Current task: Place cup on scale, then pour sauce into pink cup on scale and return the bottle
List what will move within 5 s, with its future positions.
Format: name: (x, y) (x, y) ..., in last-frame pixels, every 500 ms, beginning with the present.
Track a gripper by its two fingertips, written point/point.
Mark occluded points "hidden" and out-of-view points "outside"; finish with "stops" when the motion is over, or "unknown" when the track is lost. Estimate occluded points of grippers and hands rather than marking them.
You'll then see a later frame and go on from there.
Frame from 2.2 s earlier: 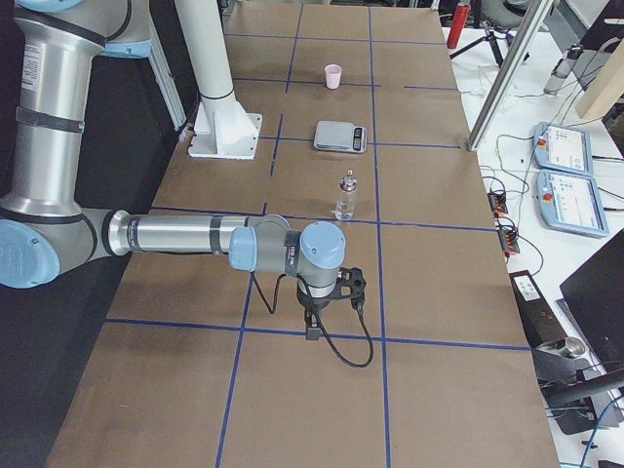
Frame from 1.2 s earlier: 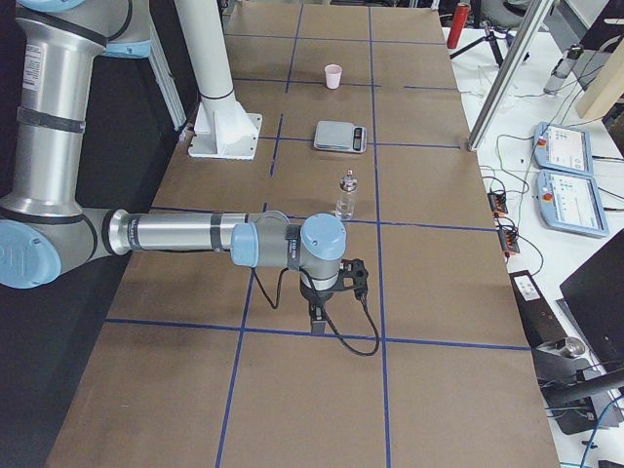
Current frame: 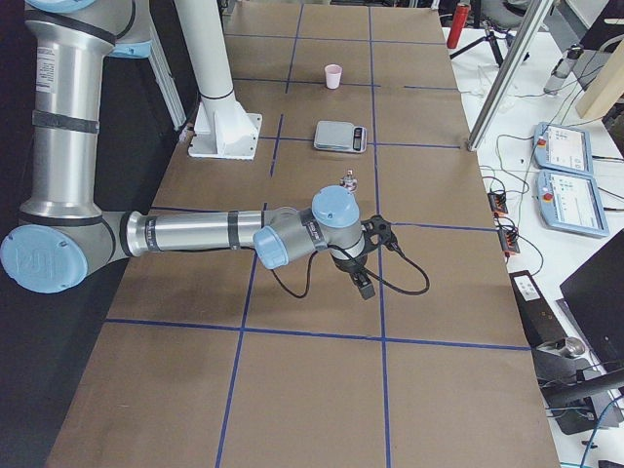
pink cup: (333, 76) (333, 76) (333, 76) (333, 76) (333, 76) (334, 79) (335, 82) (340, 92) (343, 105) (343, 117) (342, 120)
left gripper: outside outside outside (344, 54)/(345, 51) (337, 67)/(337, 63) (335, 71)/(335, 68) (335, 74)/(335, 71) (340, 84)/(340, 81) (344, 97)/(344, 94) (343, 110)/(343, 107) (342, 104)/(342, 101)

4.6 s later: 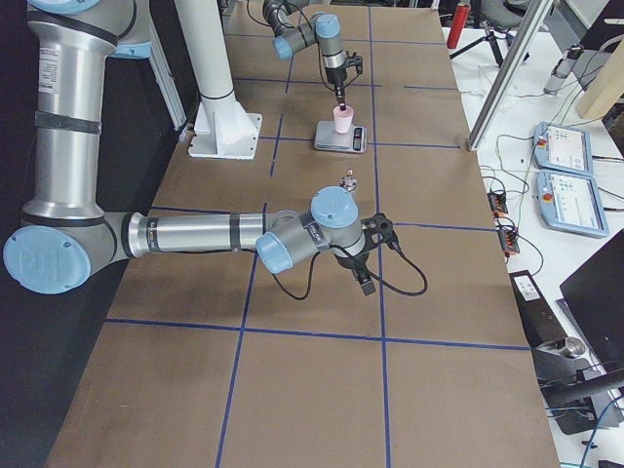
left gripper: (343, 111)/(343, 108) (341, 103)/(342, 99) (340, 94)/(341, 91) (352, 55)/(353, 52) (366, 14)/(367, 11) outside outside outside outside outside outside
right gripper: (371, 294)/(370, 284) (370, 294)/(369, 284) (369, 294)/(369, 284) (358, 256)/(358, 244) (344, 207)/(346, 194) (333, 195)/(340, 179) (322, 190)/(335, 169) (324, 198)/(334, 176) (328, 207)/(334, 186) (333, 212)/(336, 190) (339, 210)/(342, 189)

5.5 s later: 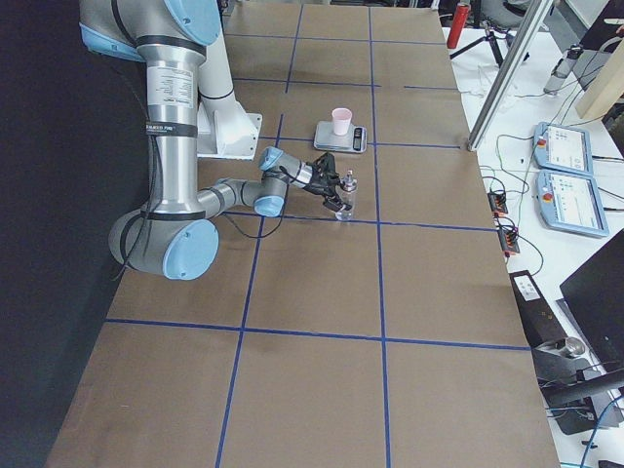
clear glass sauce bottle: (346, 197) (347, 196) (348, 194) (351, 177) (355, 161) (359, 145) (361, 135) (361, 131) stops
right gripper: (346, 209)/(348, 187) (351, 205)/(351, 187) (355, 201)/(354, 185) (359, 182)/(357, 169) (363, 163)/(360, 151) (367, 144)/(363, 133) (367, 133)/(365, 122) (361, 131)/(367, 118) (356, 131)/(367, 116) (352, 134)/(366, 116) (350, 134)/(365, 116)

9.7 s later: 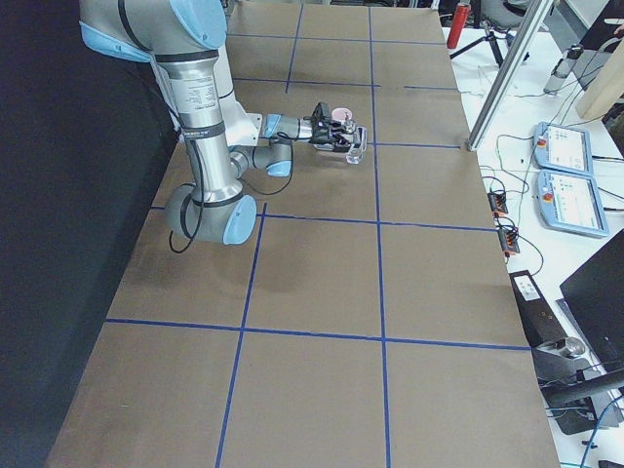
clear glass sauce bottle: (353, 139) (355, 167) (352, 176) (348, 184) (347, 187) (347, 188) (346, 189) (346, 191) (345, 192) stops
right gripper: (358, 145)/(356, 132) (361, 172)/(359, 158) (359, 182)/(357, 168) (356, 190)/(355, 175) (355, 194)/(354, 178) (355, 195)/(353, 179) (355, 196)/(353, 180) (355, 197)/(353, 182) stops

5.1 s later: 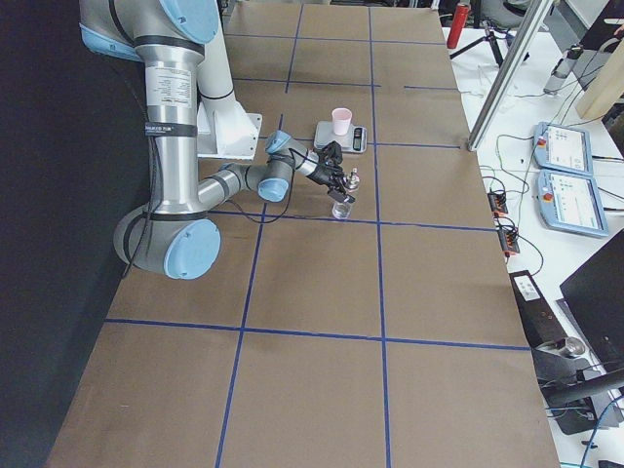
right gripper: (353, 202)/(352, 186) (352, 204)/(351, 186) (348, 205)/(347, 185) (337, 205)/(336, 184) (327, 207)/(325, 185) (319, 224)/(320, 204) (331, 251)/(329, 233) (343, 278)/(338, 262) (359, 293)/(355, 281) (350, 314)/(349, 303) (332, 336)/(333, 326)

